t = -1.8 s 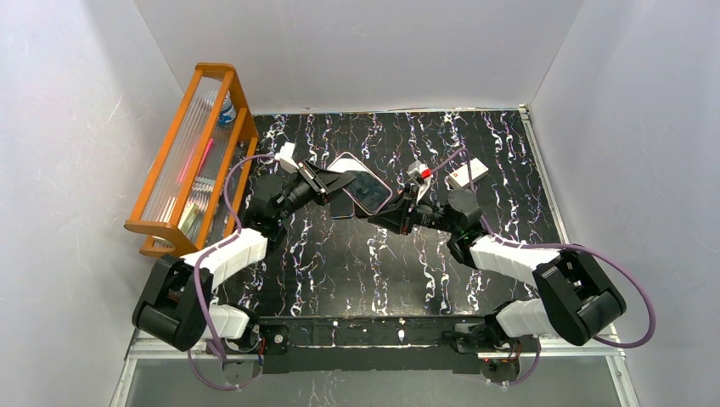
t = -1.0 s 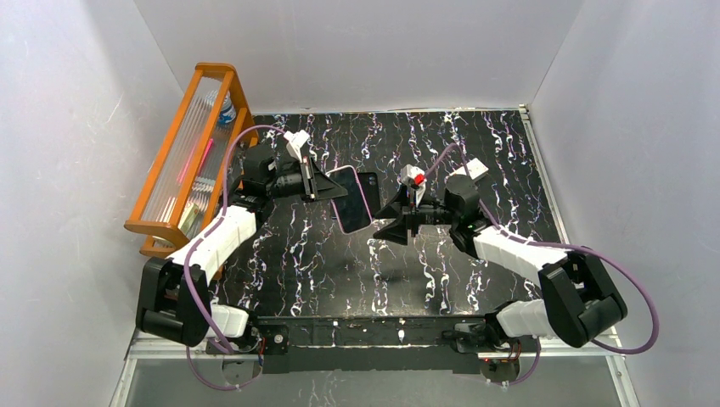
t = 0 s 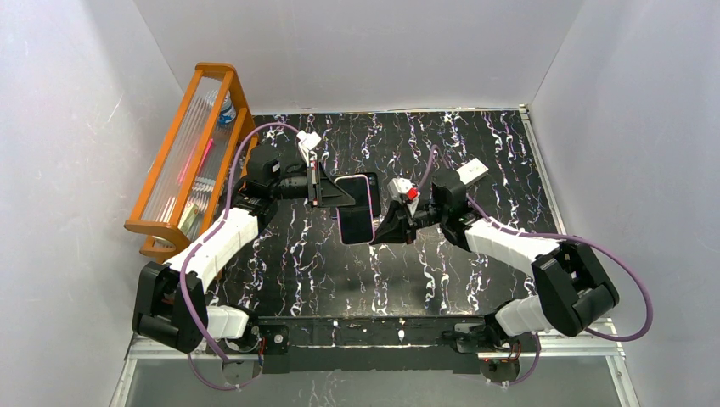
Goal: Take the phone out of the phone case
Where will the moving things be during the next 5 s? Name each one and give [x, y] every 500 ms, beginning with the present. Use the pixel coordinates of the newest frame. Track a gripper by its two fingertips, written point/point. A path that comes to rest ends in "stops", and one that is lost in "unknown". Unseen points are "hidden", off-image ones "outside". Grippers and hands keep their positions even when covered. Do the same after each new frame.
robot's left gripper: [355, 201]/[356, 201] [356, 198]/[356, 198] [355, 201]/[356, 201] [356, 203]/[356, 204] [361, 203]/[361, 203] [362, 198]/[362, 198] [361, 198]/[361, 198] [360, 195]/[361, 196] [362, 187]/[364, 185] [334, 184]/[351, 179] [342, 199]/[366, 209]
robot's right gripper: [369, 243]/[368, 242] [369, 249]/[364, 236] [369, 248]/[365, 235] [369, 246]/[366, 239] [368, 246]/[366, 239] [366, 239]/[364, 233] [366, 237]/[365, 232] [365, 218]/[365, 213] [365, 210]/[365, 210] [366, 209]/[367, 209] [369, 213]/[370, 214]

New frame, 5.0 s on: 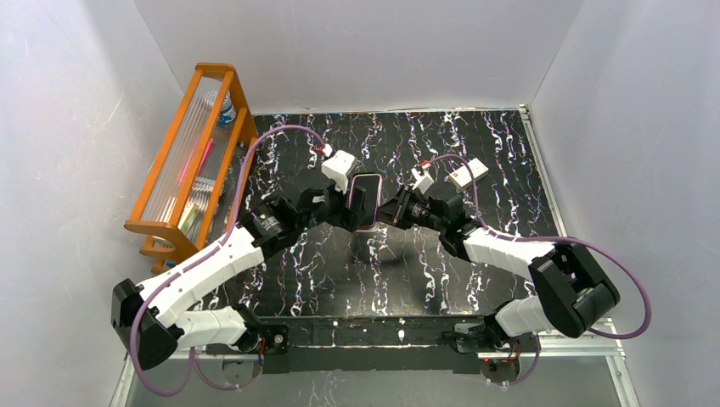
black-screened phone: [364, 202] [364, 201] [366, 207] [372, 211] hidden [356, 233] [344, 236] [342, 239] [343, 238] stops
pale pink phone case: [364, 202] [364, 201] [366, 207] [373, 210] [376, 202] [408, 186] [400, 204] [396, 212] [396, 214] [396, 221] [386, 228]
robot's left gripper: [343, 199]/[366, 210] [357, 211]/[376, 223] [363, 214]/[376, 224] [368, 219]/[368, 220] [369, 231]/[369, 231] [348, 236]/[348, 236] [339, 246]/[339, 246] [341, 255]/[345, 259] [341, 248]/[353, 258] [346, 247]/[367, 257] [325, 237]/[352, 241]
robot's right gripper: [369, 213]/[370, 214] [370, 215]/[371, 216] [370, 217]/[371, 217] [373, 218]/[374, 219] [377, 212]/[379, 213] [408, 194]/[409, 195] [402, 219]/[403, 220] [400, 226]/[401, 226] [401, 226]/[402, 227] [399, 232]/[400, 232] [391, 238]/[392, 238]

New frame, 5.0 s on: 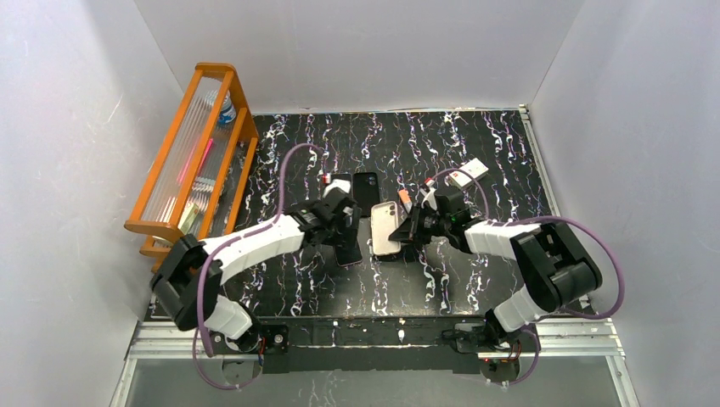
black-screened phone: [348, 241] [343, 242] [334, 248] [334, 248] [334, 248] [337, 248] [345, 248] [347, 246] [347, 241] stops
pale pink phone case: [385, 228] [369, 241] [367, 244] [370, 241] stops
robot's left gripper: [324, 236]/[351, 239] [309, 228]/[335, 224] [304, 225]/[331, 222] [302, 225]/[331, 220] [311, 246]/[337, 238] [329, 246]/[352, 235] [330, 247]/[353, 234] [340, 277]/[366, 270] [340, 259]/[365, 250] [269, 195]/[298, 185] [207, 202]/[243, 189]
robot's right gripper: [390, 238]/[391, 238] [372, 254]/[373, 255] [373, 252]/[374, 253] [373, 245]/[381, 250] [373, 240]/[392, 247] [392, 237]/[416, 244] [405, 229]/[433, 236] [417, 224]/[446, 232] [429, 221]/[460, 228] [482, 198]/[516, 209] [499, 205]/[534, 215]

